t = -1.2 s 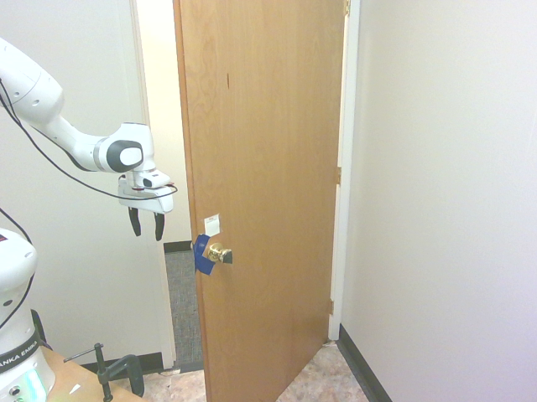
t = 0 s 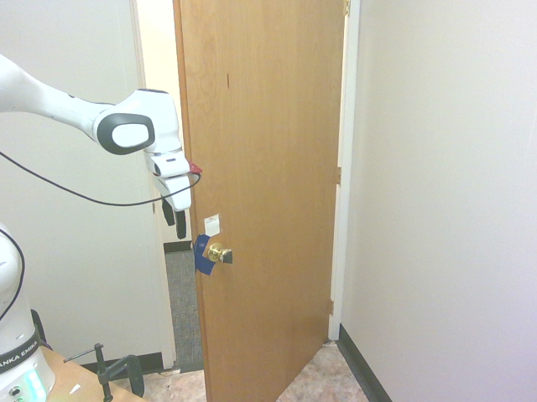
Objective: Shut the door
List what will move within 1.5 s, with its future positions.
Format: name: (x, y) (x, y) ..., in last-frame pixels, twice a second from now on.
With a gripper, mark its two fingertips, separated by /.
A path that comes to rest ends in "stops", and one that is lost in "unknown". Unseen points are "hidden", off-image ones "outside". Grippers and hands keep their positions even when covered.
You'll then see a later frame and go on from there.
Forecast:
wooden door: (262, 188) (262, 188) (254, 184) (243, 178)
robot gripper: (171, 224)/(181, 238) (203, 239)/(211, 255) (195, 231)/(208, 241) (157, 218)/(175, 223)

